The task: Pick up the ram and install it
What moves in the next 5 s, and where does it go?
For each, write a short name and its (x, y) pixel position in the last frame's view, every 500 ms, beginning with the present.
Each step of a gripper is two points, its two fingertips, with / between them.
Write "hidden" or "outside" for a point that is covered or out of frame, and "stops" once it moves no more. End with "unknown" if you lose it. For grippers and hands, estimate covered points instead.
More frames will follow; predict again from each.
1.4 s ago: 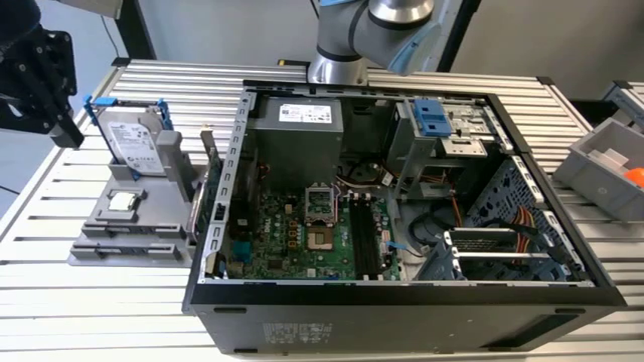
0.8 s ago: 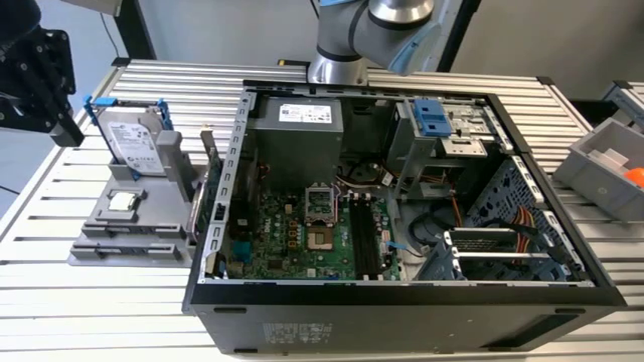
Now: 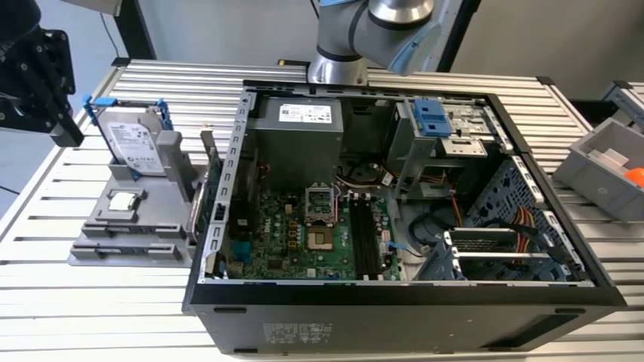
gripper: (71, 140)/(71, 140) (80, 104)/(48, 164) (80, 104)/(47, 164) (80, 104)/(47, 164) (80, 104)/(47, 165) (80, 104)/(48, 165) (81, 106)/(49, 166) (83, 108)/(51, 169) (84, 111)/(53, 172) (86, 115)/(56, 175) (88, 118)/(59, 178)

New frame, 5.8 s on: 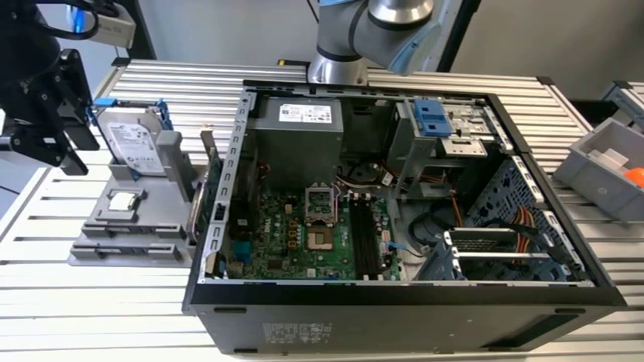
gripper: (91, 123)/(63, 183) (92, 125)/(64, 185) (92, 125)/(64, 185) (93, 127)/(65, 186) (94, 129)/(67, 188) (96, 131)/(68, 191) (97, 134)/(71, 193) (99, 137)/(73, 196) (101, 140)/(75, 199) (102, 143)/(77, 201) (104, 144)/(79, 203)

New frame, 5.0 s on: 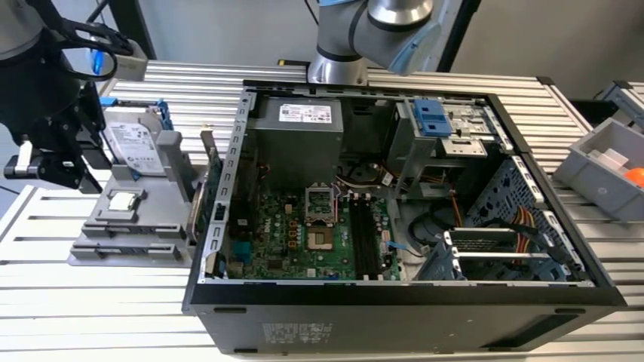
gripper: (104, 144)/(79, 203) (105, 146)/(81, 205) (106, 148)/(82, 206) (107, 149)/(83, 207) (107, 149)/(83, 208) (107, 150)/(84, 208) (108, 152)/(85, 210) (109, 154)/(86, 212) (111, 156)/(88, 214) (112, 159)/(90, 216) (113, 161)/(91, 218)

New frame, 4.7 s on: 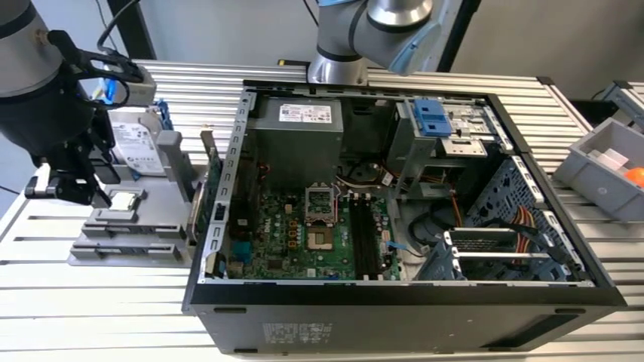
gripper: (112, 159)/(90, 217) (114, 162)/(92, 219) (115, 163)/(93, 221) (115, 165)/(94, 222) (116, 165)/(94, 222) (116, 166)/(95, 223) (117, 168)/(96, 224) (119, 170)/(98, 227) (120, 172)/(100, 229) stops

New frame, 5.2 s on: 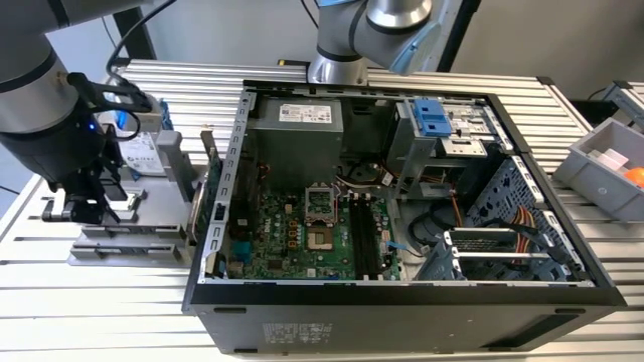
gripper: (120, 178)/(100, 235) (120, 182)/(100, 239) (120, 185)/(101, 243) (121, 188)/(103, 246) (122, 192)/(104, 249) (122, 196)/(106, 254) (123, 202)/(107, 260) (123, 206)/(108, 263) (124, 209)/(110, 266) (124, 211)/(110, 268) (125, 214)/(111, 270)

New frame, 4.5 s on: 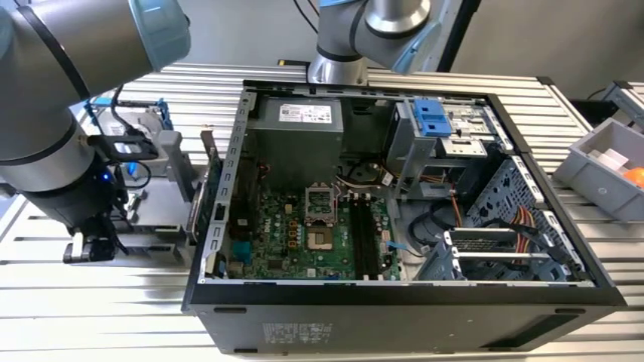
gripper: (124, 211)/(110, 268) (125, 214)/(111, 270) (124, 216)/(110, 272) (125, 219)/(111, 275) (125, 220)/(112, 276) (125, 220)/(112, 276) (125, 220)/(112, 276) (125, 220)/(112, 276) (122, 250)/(122, 250) stops

